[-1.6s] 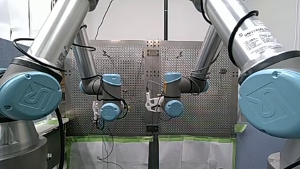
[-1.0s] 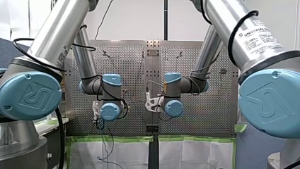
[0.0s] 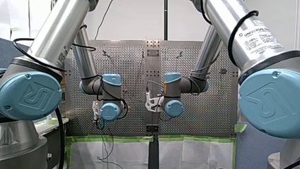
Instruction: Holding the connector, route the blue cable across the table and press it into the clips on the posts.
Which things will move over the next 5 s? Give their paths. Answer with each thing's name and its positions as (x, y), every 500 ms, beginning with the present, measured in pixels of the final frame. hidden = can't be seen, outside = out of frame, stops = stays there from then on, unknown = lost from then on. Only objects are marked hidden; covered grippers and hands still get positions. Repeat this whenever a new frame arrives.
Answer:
robot's left gripper: (122, 102) (122, 102) (122, 102) (122, 102) (122, 102) (122, 102) (122, 102) (122, 106) stops
robot's right gripper: (160, 101) (160, 101) (160, 101) (160, 101) (160, 101) (160, 101) (160, 101) (159, 109) (160, 118) (160, 118) (162, 116)

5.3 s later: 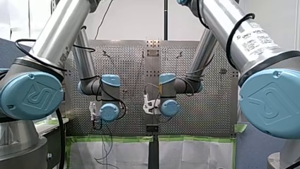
thin blue cable with connector: (108, 137) (106, 131) (107, 124) (106, 118) (101, 112) (94, 107) (87, 105) (87, 105) (87, 106) (88, 107) (89, 107)
robot's left gripper: (119, 103) (111, 93) (110, 81) (108, 68) (102, 57) (95, 46) (94, 49) (95, 51) (93, 50) (93, 56) (97, 57)
robot's right gripper: (159, 106) (152, 89) (147, 69) (143, 68) (139, 60) (134, 57) (130, 57) (130, 59) (130, 54) (130, 49) (131, 47)

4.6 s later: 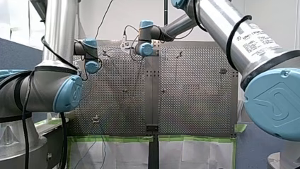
robot's left gripper: (94, 57) (97, 58) (94, 61) (93, 63) (92, 63) (95, 62) (97, 57) (105, 56) (109, 54) (111, 53) (113, 53)
robot's right gripper: (130, 49) (131, 48) (131, 48) (129, 55) (130, 60) (130, 61) (131, 62) (132, 62) (133, 63) stops

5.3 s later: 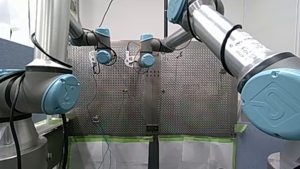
thin blue cable with connector: (93, 107) (92, 107) (92, 108) (95, 111) (99, 116) (100, 116) (103, 116) (104, 116) (104, 115) (105, 113) (107, 112)
robot's left gripper: (113, 53) (113, 53) (111, 59) (111, 75) (110, 85) (113, 86) (114, 90) (115, 93) (116, 93) (115, 88) (113, 88)
robot's right gripper: (136, 64) (136, 65) (136, 69) (137, 77) (139, 81) (140, 85) (141, 86) (139, 86) (141, 91) (146, 89) (148, 88)

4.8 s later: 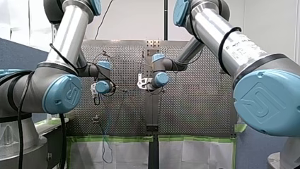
thin blue cable with connector: (107, 112) (108, 111) (109, 109) (109, 109) (110, 109) (112, 109) (111, 109) (111, 110) (111, 110) (111, 110) (112, 108)
robot's left gripper: (114, 86) (113, 90) (112, 90) (115, 90) (122, 89) (131, 88) (133, 87) (134, 93) (134, 95) (134, 92) (134, 90)

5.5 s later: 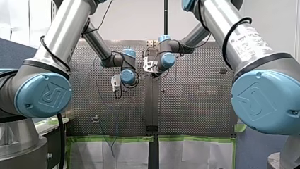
thin blue cable with connector: (114, 106) (118, 101) (120, 95) (120, 92) stops
robot's left gripper: (133, 80) (133, 69) (131, 57) (129, 46) (132, 52) (133, 55) (131, 53) (132, 57) (131, 63) stops
robot's right gripper: (153, 75) (155, 68) (155, 54) (157, 42) (157, 49) (158, 52) (160, 52) (163, 55) (166, 54) stops

